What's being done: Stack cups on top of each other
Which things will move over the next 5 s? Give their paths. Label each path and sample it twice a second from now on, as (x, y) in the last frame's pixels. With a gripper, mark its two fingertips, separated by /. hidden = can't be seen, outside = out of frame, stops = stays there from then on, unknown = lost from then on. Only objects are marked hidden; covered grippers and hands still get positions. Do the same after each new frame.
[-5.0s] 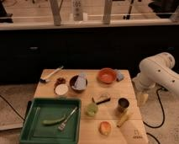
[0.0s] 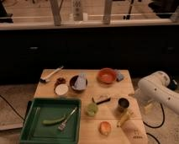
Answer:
robot's right gripper: (146, 114)/(130, 97) (146, 115)/(129, 98) (145, 115)/(128, 99) (144, 115)/(126, 100) (142, 116)/(124, 101) (140, 117)/(122, 101) (138, 118)/(121, 102) (137, 119)/(121, 103) (137, 121)/(120, 104) (136, 122)/(121, 105) (136, 123)/(121, 106)

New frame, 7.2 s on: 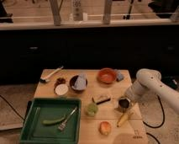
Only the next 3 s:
dark metal cup: (124, 105) (122, 104) (121, 102) (120, 100) (118, 98) (117, 97) (116, 96)
robot's right gripper: (128, 111)/(119, 104) (124, 108)/(123, 107) (123, 107)/(122, 106) (123, 106)/(122, 105) (122, 104)/(120, 103) (119, 100)/(118, 99) (113, 97)/(112, 96)

